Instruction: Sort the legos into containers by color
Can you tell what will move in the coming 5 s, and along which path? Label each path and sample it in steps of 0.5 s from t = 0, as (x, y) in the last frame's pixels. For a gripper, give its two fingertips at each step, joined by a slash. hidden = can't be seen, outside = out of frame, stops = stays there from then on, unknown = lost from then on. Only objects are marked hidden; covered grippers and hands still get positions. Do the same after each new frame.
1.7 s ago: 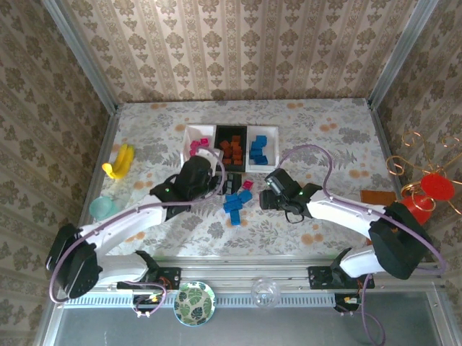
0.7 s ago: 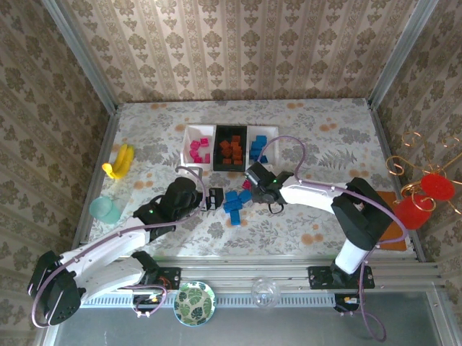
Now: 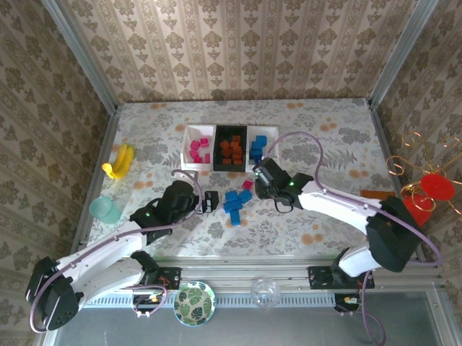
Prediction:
long blue lego brick: (235, 217) (235, 217) (235, 217) (235, 217) hidden hidden hidden hidden (258, 156) hidden (258, 156)
robot's left gripper: (189, 191)/(213, 193) (174, 199)/(200, 197) (173, 203)/(199, 202) (175, 203)/(200, 202) (175, 204)/(200, 203) (177, 204)/(202, 203) (184, 203)/(208, 204) (202, 200)/(225, 205) (223, 200)/(240, 207) (233, 206)/(240, 210) (238, 206)/(244, 210)
robot's right gripper: (261, 186)/(268, 185) (213, 155)/(220, 155) (191, 134)/(205, 134) (218, 160)/(235, 159) (231, 218)/(248, 211) (232, 219)/(242, 215) (246, 209)/(253, 207) (252, 152)/(259, 152) (252, 151)/(270, 153) (259, 160)/(277, 162) (265, 163)/(283, 166)

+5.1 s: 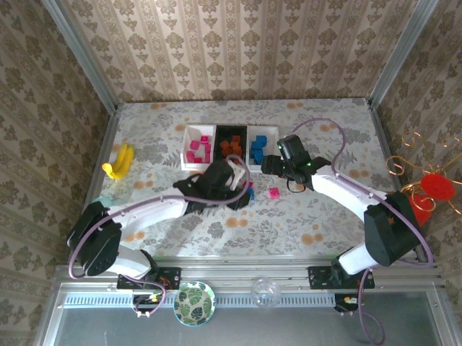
pink lego brick: (274, 192) (274, 192) hidden hidden hidden (196, 150) (196, 150) (196, 151) (196, 151) hidden hidden
robot's left gripper: (242, 195)/(248, 198) (258, 143)/(264, 144) (248, 134)/(269, 139) (205, 180)/(229, 187) (183, 203)/(207, 206) (177, 212)/(201, 213) (198, 201)/(221, 206) (221, 195)/(238, 204) (229, 194)/(237, 199) (237, 173)/(244, 176) (268, 135)/(274, 137)
robot's right gripper: (267, 165)/(285, 168) (275, 178)/(293, 181) (269, 197)/(287, 197) (272, 194)/(281, 193) (237, 163)/(242, 162) (190, 137)/(200, 136) (217, 153)/(232, 154) (252, 163)/(267, 166) (256, 162)/(271, 165) (267, 169)/(282, 172) (275, 189)/(290, 191)

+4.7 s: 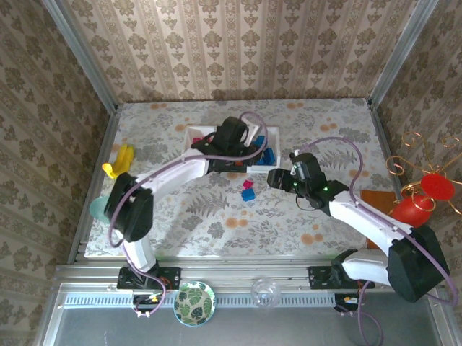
pink lego brick: (248, 185) hidden hidden hidden hidden (248, 185) (248, 185) hidden hidden hidden (197, 147)
square blue lego brick: (248, 195) (248, 195) (248, 195) hidden hidden (256, 146) (256, 146) (256, 146) (256, 146) hidden hidden
robot's left gripper: (252, 149)/(259, 152) (270, 138)/(277, 140) (249, 135)/(271, 140) (208, 163)/(232, 167) (193, 186)/(218, 188) (190, 193)/(215, 195) (177, 190)/(203, 191) (173, 191)/(199, 192) (169, 192)/(196, 193) (162, 191)/(190, 191) (157, 181)/(186, 181)
robot's right gripper: (271, 176)/(287, 179) (271, 194)/(287, 196) (248, 191)/(265, 190) (240, 197)/(255, 194) (248, 176)/(257, 175) (250, 137)/(265, 139) (241, 172)/(260, 170) (240, 188)/(256, 184) (238, 187)/(246, 184) (189, 141)/(200, 138) (210, 146)/(230, 143)

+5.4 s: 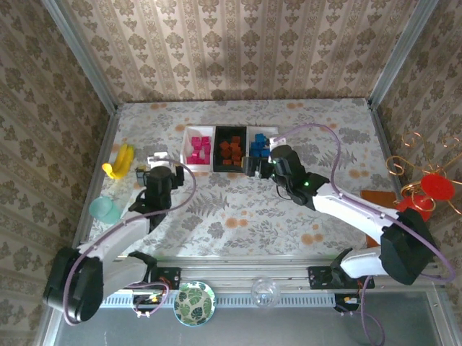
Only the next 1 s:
robot's left gripper: (147, 166)/(174, 164) (132, 170)/(158, 167) (135, 167)/(160, 165)
robot's right gripper: (248, 158)/(273, 155) (285, 151)/(311, 155) (305, 153)/(332, 155)

